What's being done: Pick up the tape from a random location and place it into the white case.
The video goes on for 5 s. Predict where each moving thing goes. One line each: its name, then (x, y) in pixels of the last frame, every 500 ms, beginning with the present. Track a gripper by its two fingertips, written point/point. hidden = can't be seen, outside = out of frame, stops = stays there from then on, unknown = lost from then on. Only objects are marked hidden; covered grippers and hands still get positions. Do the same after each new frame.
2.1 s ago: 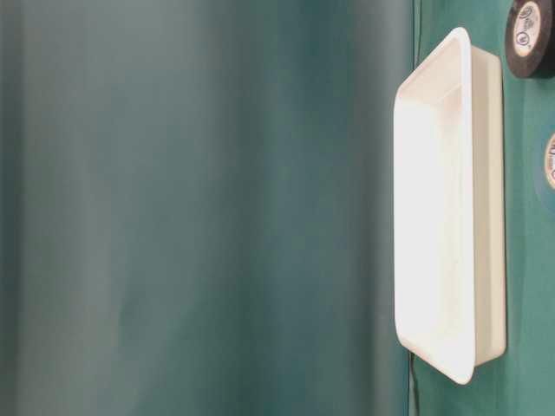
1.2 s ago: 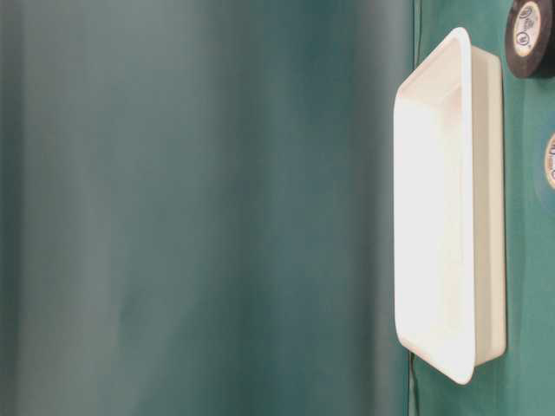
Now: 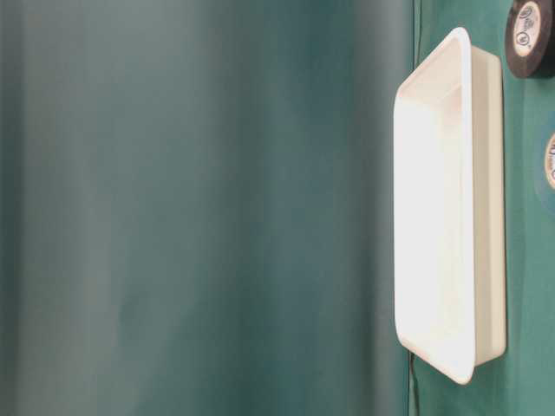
left gripper: outside outside (82, 381)/(52, 414) (89, 362)/(58, 409) (102, 329)/(68, 397) (119, 313)/(83, 393) (140, 322)/(105, 401) (140, 319)/(105, 397) (213, 319)/(203, 397) (365, 309)/(389, 386) (515, 292)/(553, 365)

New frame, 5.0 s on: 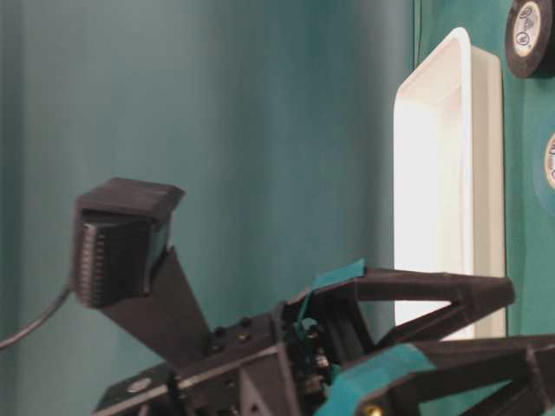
white tape roll: hidden hidden hidden hidden hidden (387, 357) (198, 364) (42, 374) (8, 379) (13, 375) (81, 353)
left gripper: (513, 291)/(553, 364) (551, 307)/(553, 377) (553, 308)/(553, 377) (553, 319)/(553, 368) (553, 337)/(553, 357) (446, 334)/(459, 362) (202, 337)/(203, 369) (49, 358)/(38, 382) (11, 375)/(0, 390) (20, 379)/(3, 389) (87, 353)/(76, 361)

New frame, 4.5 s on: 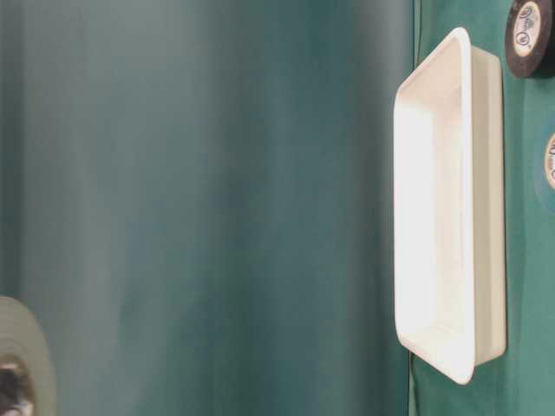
white tape roll: (10, 376) (78, 354) (146, 332) (199, 280) (227, 207) (236, 188) (282, 202) (362, 224) (424, 237) (442, 234) (447, 232)
left gripper: (17, 380)/(0, 390) (85, 354)/(73, 362) (152, 329)/(146, 334) (205, 276)/(201, 280) (234, 205)/(229, 209) (243, 187)/(238, 190) (290, 201)/(285, 203) (371, 222)/(366, 226) (433, 234)/(428, 238) (442, 230)/(439, 234) (415, 226)/(414, 232)

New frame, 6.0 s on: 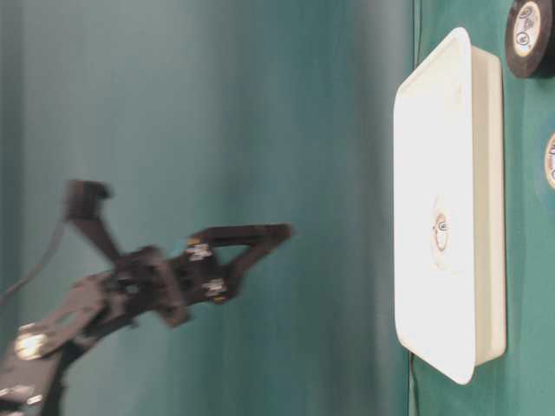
left gripper: (288, 228)/(291, 231) (213, 255)/(219, 264) (221, 280)/(228, 301) (207, 310)/(207, 341) outside outside outside outside outside outside outside
right gripper: outside outside outside outside outside outside outside (200, 3)/(210, 0) (199, 59)/(210, 39) (203, 132)/(214, 105) (209, 183)/(220, 166)

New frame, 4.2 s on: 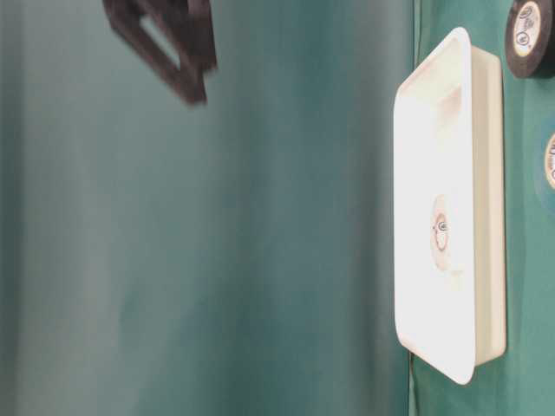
right gripper: (199, 103)/(211, 70) (206, 154)/(217, 132) (213, 194)/(221, 178) (241, 172)/(244, 155) (257, 156)/(261, 136) (275, 149)/(282, 128) (360, 139)/(386, 118) (463, 142)/(502, 122) (536, 159)/(553, 146) (553, 169)/(553, 160) (553, 160)/(553, 157)

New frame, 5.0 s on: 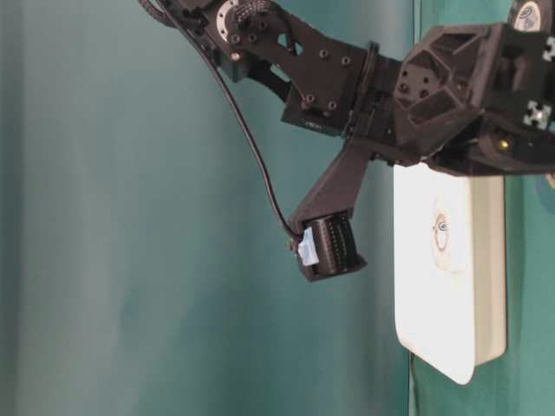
teal tape roll: (552, 160) (549, 152) (502, 158) (454, 165) (362, 175) (277, 167) (209, 156) (201, 153) (201, 153) (208, 148) (214, 132)
right gripper: (553, 160)/(553, 158) (553, 149)/(553, 149) (513, 157)/(524, 155) (471, 165)/(492, 162) (374, 175)/(389, 175) (285, 167)/(297, 167) (216, 157)/(224, 155) (209, 156)/(218, 153) (210, 156)/(218, 153) (216, 153)/(223, 152) (221, 140)/(228, 140)

